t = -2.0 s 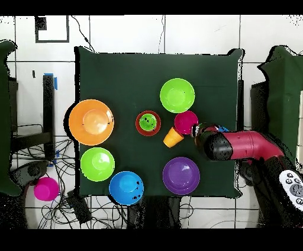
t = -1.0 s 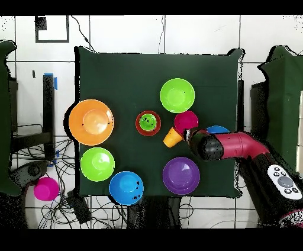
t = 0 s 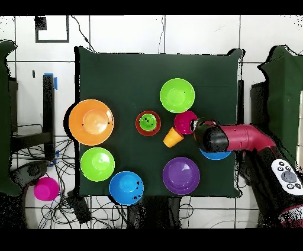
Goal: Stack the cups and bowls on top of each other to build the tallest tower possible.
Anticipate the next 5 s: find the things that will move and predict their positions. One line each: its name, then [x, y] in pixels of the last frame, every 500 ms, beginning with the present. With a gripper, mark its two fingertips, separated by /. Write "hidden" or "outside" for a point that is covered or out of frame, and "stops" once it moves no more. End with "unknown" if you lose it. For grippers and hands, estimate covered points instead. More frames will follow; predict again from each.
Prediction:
small pink bowl: [187, 123] [186, 123] [186, 123] [186, 119] [184, 117] [182, 125] [183, 131] [185, 134] [190, 134] [193, 133] [180, 139]
gripper: [196, 119]/[204, 120] [188, 120]/[196, 121] [186, 121]/[194, 121] [186, 118]/[194, 118] [188, 116]/[192, 116] [191, 123]/[191, 123] [193, 129]/[193, 129] [194, 132]/[194, 132] [200, 133]/[200, 133] [207, 130]/[207, 130] [190, 138]/[190, 138]

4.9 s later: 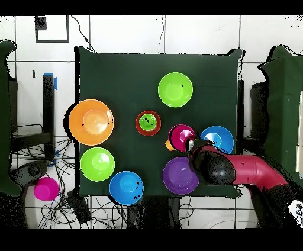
small pink bowl: [183, 138] [169, 145] [165, 146] [161, 140] [150, 141] [144, 145] [146, 144] [148, 141] [149, 141] [151, 140] [151, 137]
gripper: [194, 136]/[194, 136] [176, 143]/[176, 143] [174, 144]/[174, 144] [173, 138]/[173, 138] [162, 138]/[162, 138] [153, 144]/[153, 144] [157, 142]/[157, 142] [159, 139]/[159, 139] [159, 140]/[159, 140] [162, 138]/[162, 138] [162, 135]/[162, 135]

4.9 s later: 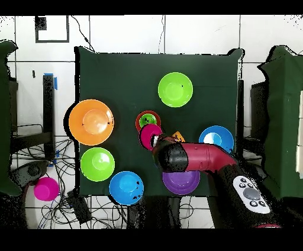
small pink bowl: [152, 137] [148, 135] [144, 132] [142, 131] [143, 131] [141, 130] [137, 123] [136, 115] [138, 111] [137, 114] [137, 117]
gripper: [162, 136]/[162, 136] [160, 134]/[160, 134] [153, 130]/[153, 130] [153, 130]/[153, 130] [154, 130]/[154, 130] [152, 130]/[152, 130] [147, 123]/[147, 123] [148, 114]/[148, 114] [150, 110]/[150, 110] [148, 114]/[148, 114] [147, 119]/[147, 119]

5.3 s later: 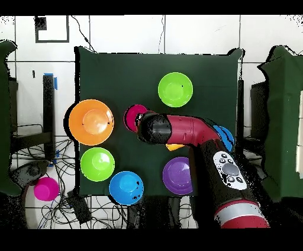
small pink bowl: [137, 118] [143, 116] [145, 115] [142, 117] [140, 119] [143, 113] [146, 106] [146, 107] stops
gripper: [149, 118]/[149, 118] [156, 116]/[156, 116] [157, 116]/[157, 116] [154, 118]/[154, 118] [151, 119]/[151, 119] [154, 115]/[154, 115] [157, 108]/[157, 108] [157, 109]/[157, 109] [155, 112]/[155, 112] [155, 113]/[155, 113] [156, 111]/[156, 111]

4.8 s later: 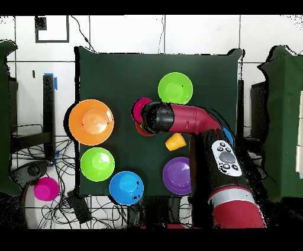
small pink bowl: [145, 110] [146, 106] [148, 105] [148, 108] [148, 110] [147, 114] [145, 117] stops
gripper: [155, 112]/[155, 112] [158, 107]/[158, 107] [160, 107]/[160, 107] [159, 110]/[159, 110] [159, 112]/[159, 112] [158, 114]/[158, 114] [157, 119]/[157, 119] stops

